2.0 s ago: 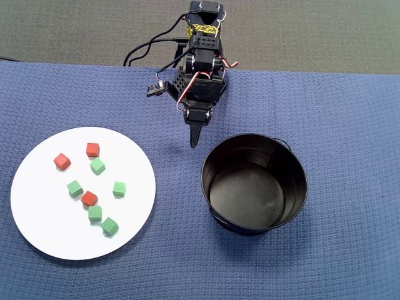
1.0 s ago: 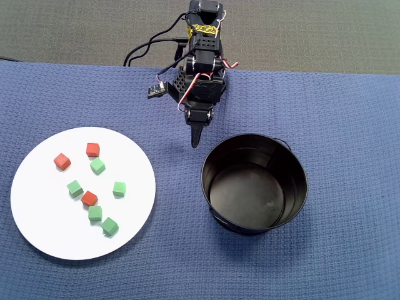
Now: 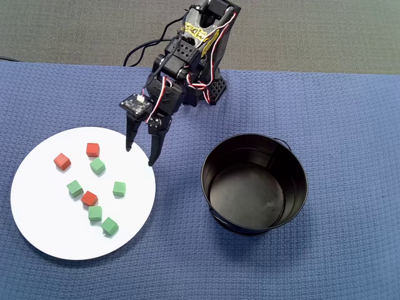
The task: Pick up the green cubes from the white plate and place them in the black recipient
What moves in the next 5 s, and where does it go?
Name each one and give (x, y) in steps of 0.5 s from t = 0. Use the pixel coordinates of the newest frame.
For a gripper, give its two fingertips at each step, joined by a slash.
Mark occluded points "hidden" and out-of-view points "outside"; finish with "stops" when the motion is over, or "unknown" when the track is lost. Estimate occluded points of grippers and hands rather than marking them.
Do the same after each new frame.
green cube: (119, 189) (119, 189) (119, 189) (119, 189) (119, 189) (119, 189) (119, 189) (119, 187) (117, 176) (161, 154) (214, 172)
gripper: (128, 155)/(141, 164) (105, 162)/(114, 174) (102, 169)/(106, 182) (130, 165)/(127, 179) (122, 176)/(119, 189) (120, 180)/(117, 192) (120, 183)/(119, 192) (120, 184)/(119, 186) (117, 179)/(117, 181) (148, 147)/(147, 149) (237, 158)/(239, 161)

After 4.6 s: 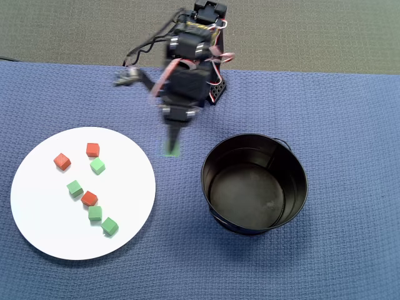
green cube: (172, 149) (225, 177) (253, 193) stops
green cube: (97, 166) (97, 166) (97, 166) (97, 166) (97, 166) (97, 166) (97, 166) (98, 166) (99, 166) (99, 166) (99, 146)
gripper: (167, 146)/(166, 148) (243, 159)/(249, 168) (163, 160)/(163, 161) (107, 159)/(101, 170) (109, 151)/(93, 160) (109, 154)/(93, 164) (104, 161)/(90, 172) (103, 164)/(91, 175) (103, 165)/(95, 173) (103, 165)/(101, 167) (104, 146)/(102, 148)

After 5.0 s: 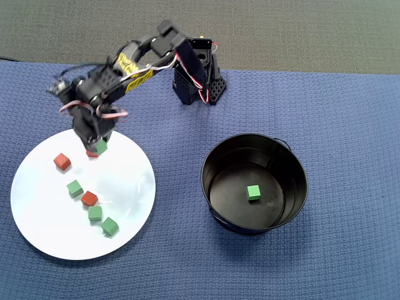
green cube: (99, 146) (166, 156) (232, 166) (267, 218) stops
gripper: (104, 146)/(102, 148) (139, 142)/(137, 144) (230, 164)/(230, 166) (236, 167)/(241, 184) (121, 171)/(121, 184) (90, 179)/(97, 192) (99, 198)/(106, 210) (102, 209)/(109, 219) (105, 216)/(113, 226) (103, 222)/(111, 231) (103, 225)/(111, 234)

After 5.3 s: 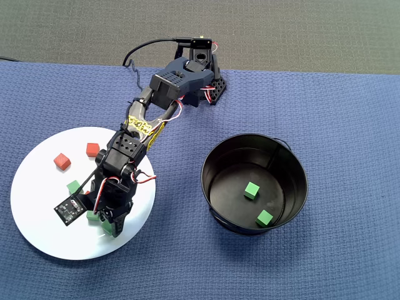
green cube: (110, 226) (107, 223) (117, 193) (169, 173) (244, 175) (260, 177) stops
gripper: (104, 225)/(110, 232) (103, 225)/(105, 227) (102, 194)/(103, 196) (183, 165)/(186, 167) (250, 159)/(265, 163) (167, 181)/(172, 185) (100, 185)/(110, 196) (91, 192)/(107, 203) (82, 191)/(98, 202) (83, 196)/(100, 205) (89, 206)/(108, 213)

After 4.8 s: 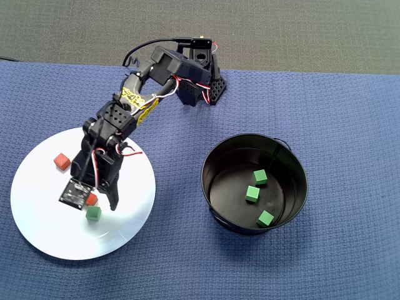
gripper: (85, 202)/(102, 209) (97, 212)/(116, 217) (98, 215)/(116, 220) (97, 221)/(115, 226) (89, 220)/(108, 226) (85, 215)/(104, 222) (82, 213)/(101, 221) (80, 215)/(99, 222) (82, 216)/(101, 223) (83, 216)/(92, 219) (83, 217)/(86, 218)

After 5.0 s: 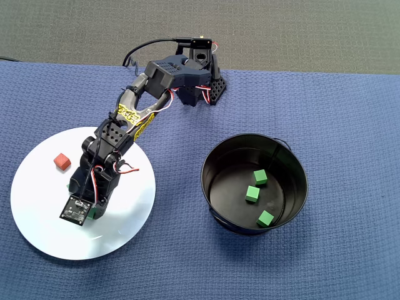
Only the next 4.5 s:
green cube: (252, 194) (252, 194) (252, 194) (252, 194) (250, 195) (237, 200) stops
green cube: (89, 211) (88, 207) (127, 205) (181, 203) (249, 186) stops
gripper: (83, 217)/(85, 218) (85, 213)/(88, 214) (95, 209)/(97, 211) (171, 207)/(173, 209) (253, 188)/(255, 189) (231, 196)/(249, 203) (97, 207)/(110, 223) (80, 198)/(96, 215) (56, 192)/(73, 208) (46, 183)/(61, 200)

